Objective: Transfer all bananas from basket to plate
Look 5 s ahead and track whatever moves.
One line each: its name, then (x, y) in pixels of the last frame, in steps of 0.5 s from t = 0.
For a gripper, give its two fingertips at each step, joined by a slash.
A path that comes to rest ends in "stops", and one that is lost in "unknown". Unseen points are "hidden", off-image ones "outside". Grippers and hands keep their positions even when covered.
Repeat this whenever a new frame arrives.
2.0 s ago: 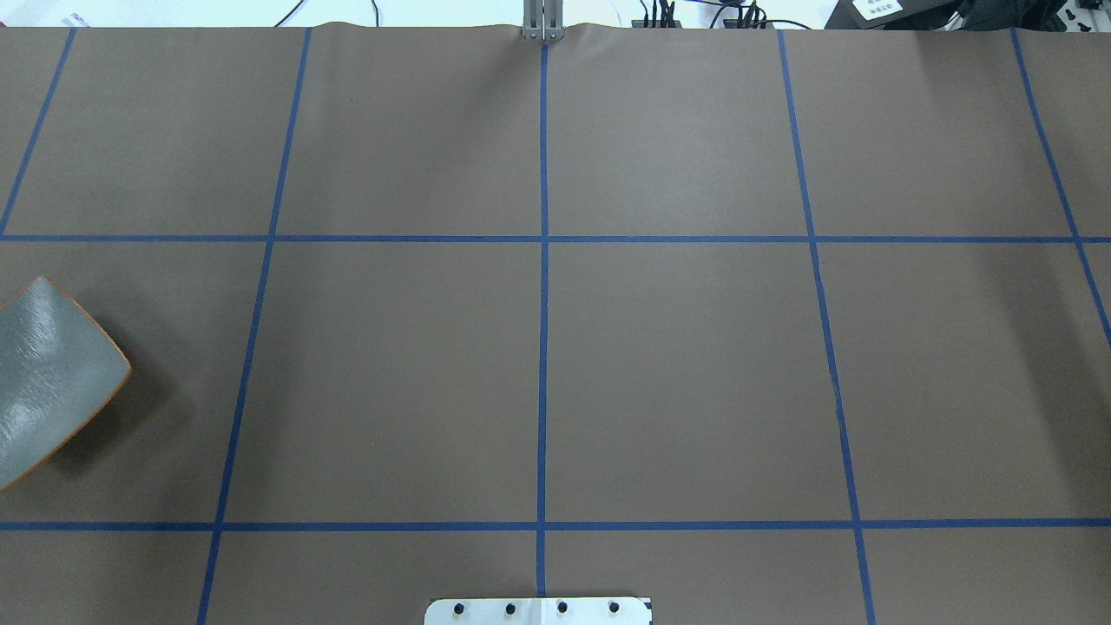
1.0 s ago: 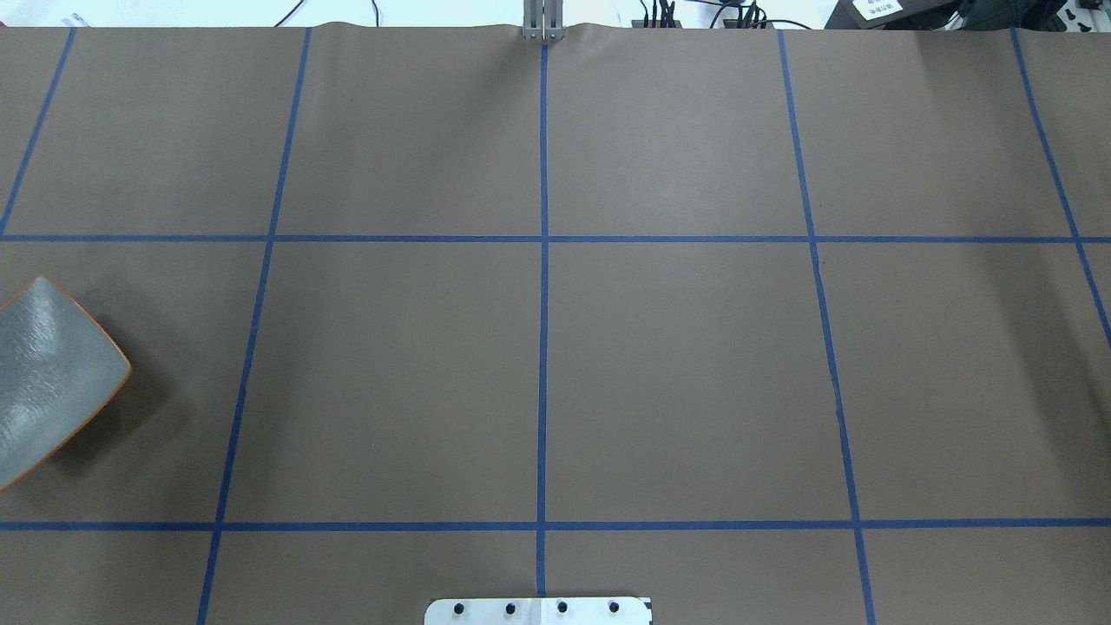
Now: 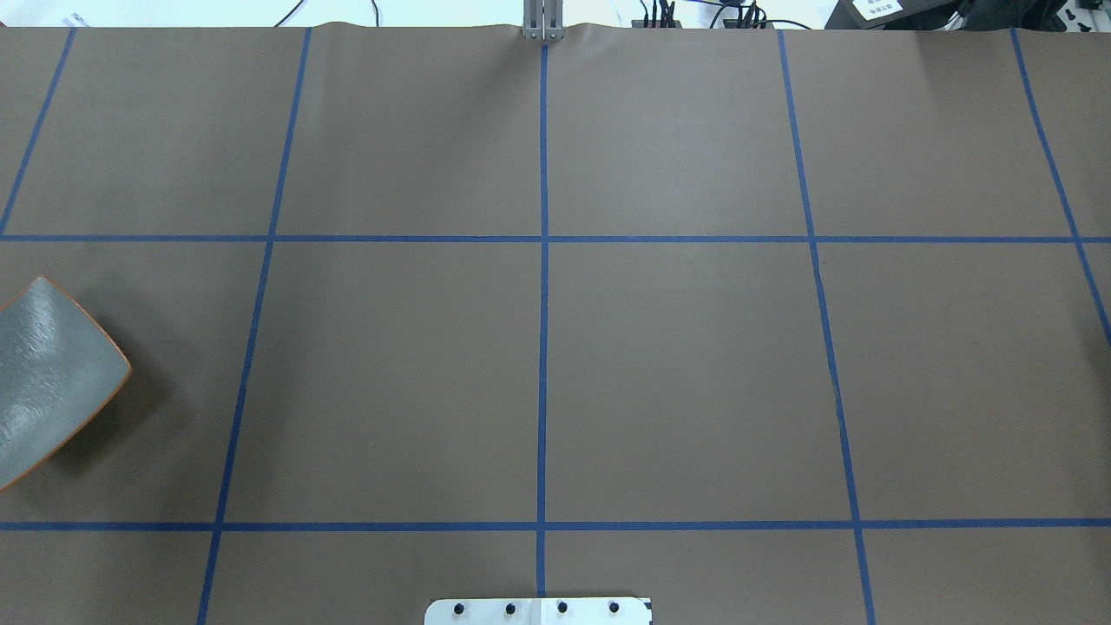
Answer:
bright yellow banana: hidden hidden hidden hidden hidden hidden (948, 121) (866, 131) (759, 143) (652, 164) (572, 198)
robot's left gripper: outside outside outside outside outside outside (85, 97)/(131, 124) (285, 122)/(329, 130) (394, 124)/(445, 111) (472, 132)/(528, 96) (504, 152)/(557, 104)
robot's right gripper: outside outside outside outside outside (1071, 127)/(1095, 123) (952, 117)/(975, 117) (859, 119)/(883, 121) (732, 135)/(757, 142) (628, 165)/(655, 171) (551, 207)/(581, 211)

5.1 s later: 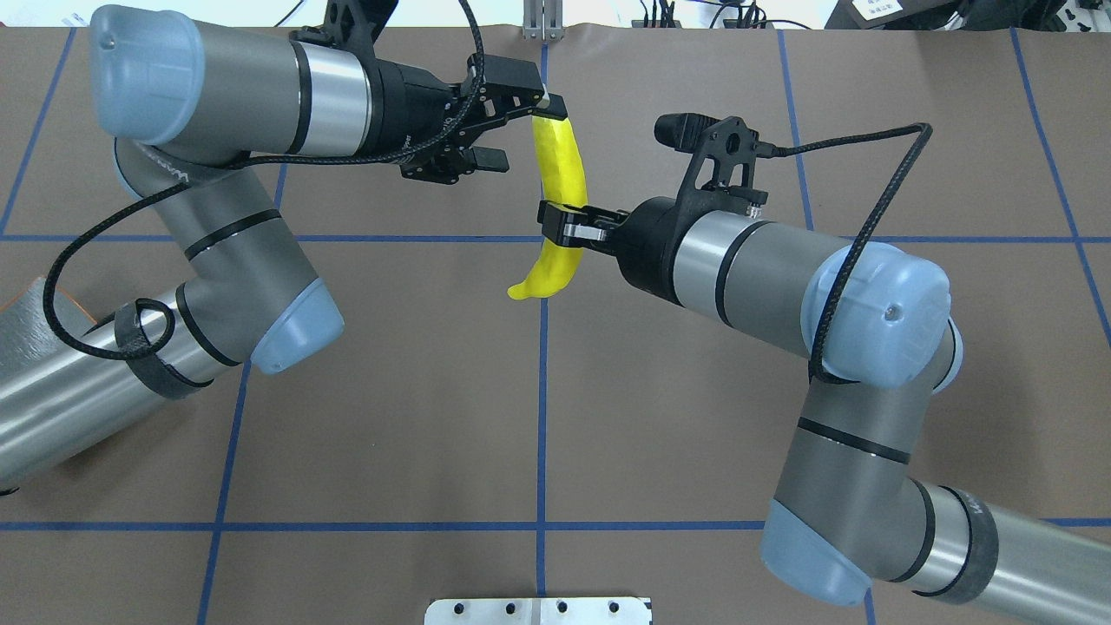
bright yellow banana: (559, 205) (547, 217) (546, 205) (511, 217) (476, 229) (339, 265) (168, 307) (71, 339) (57, 358) (45, 372) (46, 367)
robot's left gripper: (509, 160)/(563, 112) (532, 185)/(583, 143) (552, 178)/(576, 158) (551, 173)/(574, 154) (502, 192)/(523, 176) (357, 254)/(375, 247) (172, 297)/(192, 301) (78, 312)/(99, 323) (65, 322)/(85, 336) (49, 291)/(91, 324) (40, 223)/(81, 257)
robot's right gripper: (542, 212)/(572, 215) (529, 216)/(559, 219) (526, 216)/(557, 218) (518, 224)/(570, 228) (594, 200)/(661, 208) (761, 147)/(820, 162) (954, 139)/(1013, 146) (1090, 161)/outside outside outside outside

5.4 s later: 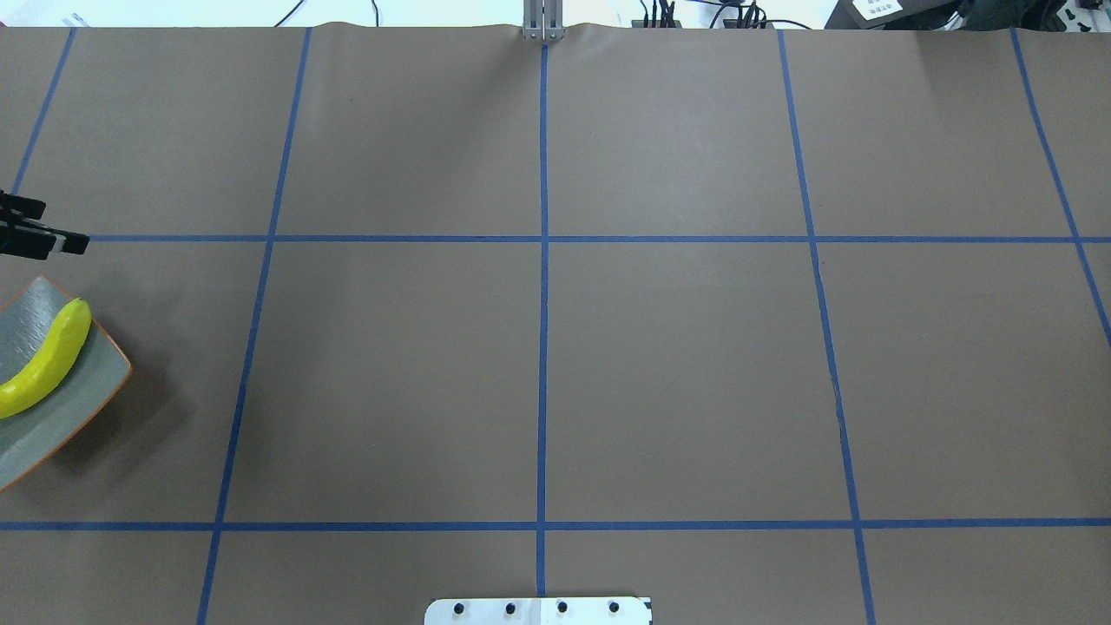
robot's left gripper: (43, 212)/(84, 245) (43, 208)/(84, 242) (37, 211)/(77, 245) (36, 211)/(76, 245) (35, 209)/(76, 243) (33, 207)/(74, 241) (33, 207)/(73, 241) (33, 210)/(74, 243) (38, 209)/(79, 242) (82, 165)/(124, 193) (184, 118)/(228, 128)

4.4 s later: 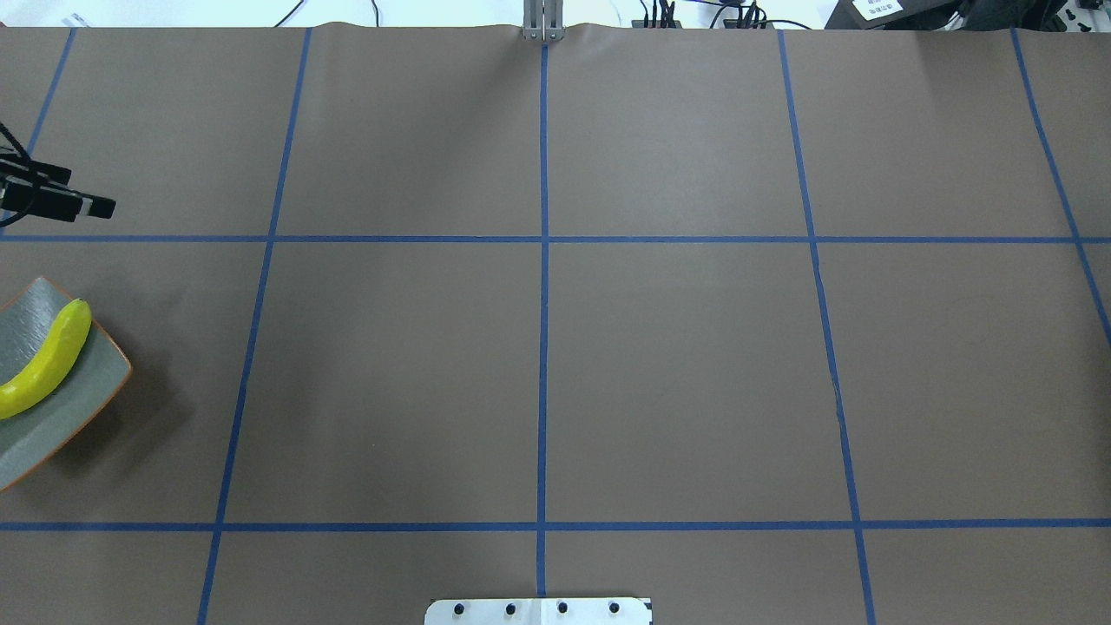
yellow banana with dark tip: hidden hidden (1015, 149) (833, 119) (693, 146) (595, 207) (568, 218) (556, 223) (540, 237) (416, 246) (233, 277)
robot's left gripper: (69, 179)/(110, 209) (157, 120)/(200, 133) (295, 126)/(341, 123) (456, 169)/(511, 164) (491, 196)/(549, 193) (506, 220)/(564, 220) (511, 230)/(569, 231) (541, 259)/(581, 262) (542, 278)/(566, 281) (425, 284)/(446, 287) (228, 314)/(247, 327)
robot's right gripper: outside outside (1015, 106)/(1032, 123) (830, 69)/(845, 94) (696, 99)/(717, 125) (600, 158)/(625, 182) (571, 170)/(597, 193) (560, 168)/(587, 192) (575, 116)/(630, 165) (726, 81)/(786, 129) (878, 128)/(947, 149)

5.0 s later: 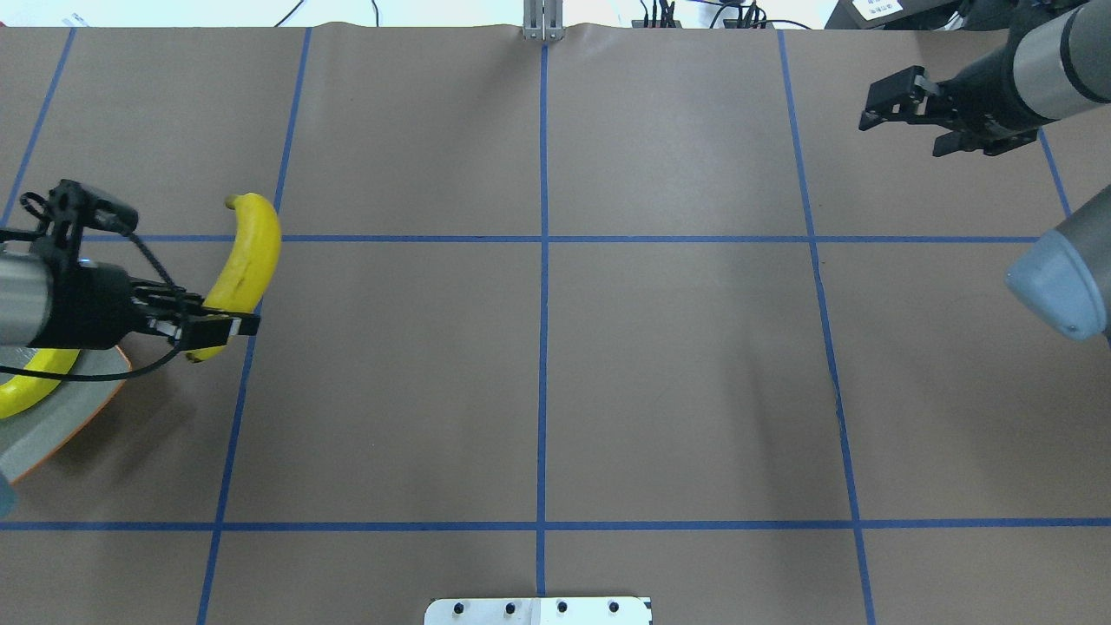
bright yellow banana: (47, 363) (47, 363) (46, 363) (11, 383) stops
yellow banana with dark tip: (245, 274) (101, 307) (44, 327) (54, 365) stops
robot's left gripper: (242, 312)/(261, 324) (79, 341)/(96, 363) (7, 362)/(20, 388) outside/(19, 400) (6, 317)/(31, 373) (58, 243)/(89, 283) (74, 225)/(105, 263) stops
robot's right gripper: (867, 125)/(935, 148) (1041, 157)/outside outside outside outside outside outside outside outside outside outside

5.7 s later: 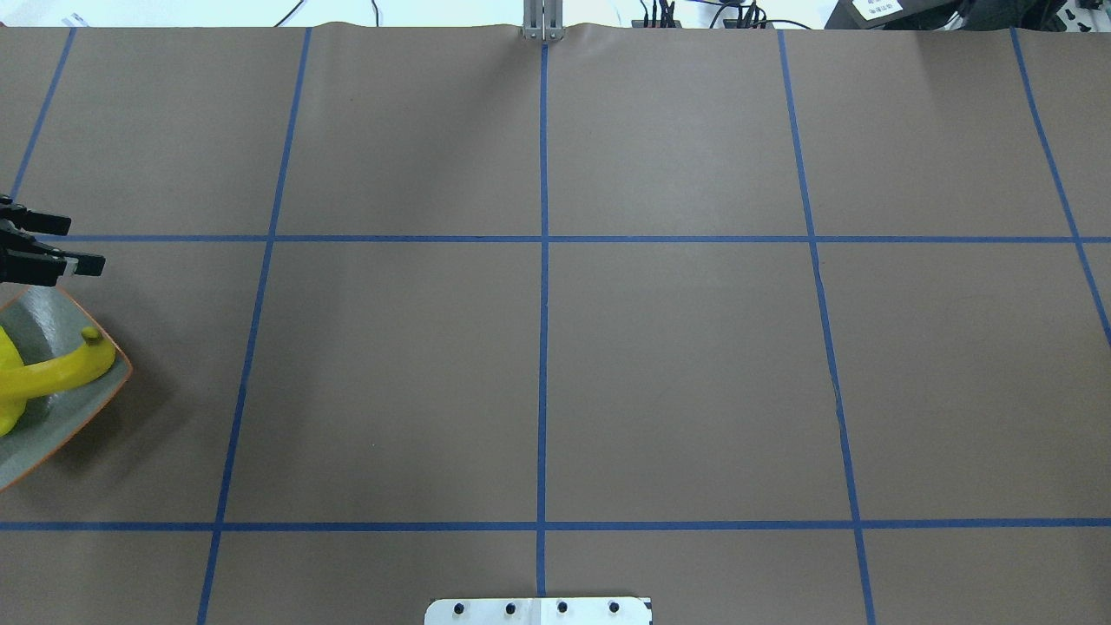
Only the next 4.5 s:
yellow banana with long stem: hidden hidden hidden hidden (1067, 47) (946, 37) (795, 55) (669, 89) (591, 118) (550, 142)
robot's left gripper: (70, 228)/(102, 266) (71, 227)/(103, 265) (82, 220)/(114, 256) (151, 171)/(185, 194) (305, 160)/(343, 158) (455, 166)/(501, 141) (512, 143)/(559, 94) (521, 137)/(567, 79) (518, 135)/(561, 75) (524, 150)/(567, 91)
robot's right gripper: outside outside outside outside (1091, 92)/outside (941, 70)/(960, 85) (781, 96)/(801, 112) (653, 153)/(676, 166) (574, 187)/(599, 198) (534, 209)/(560, 219)

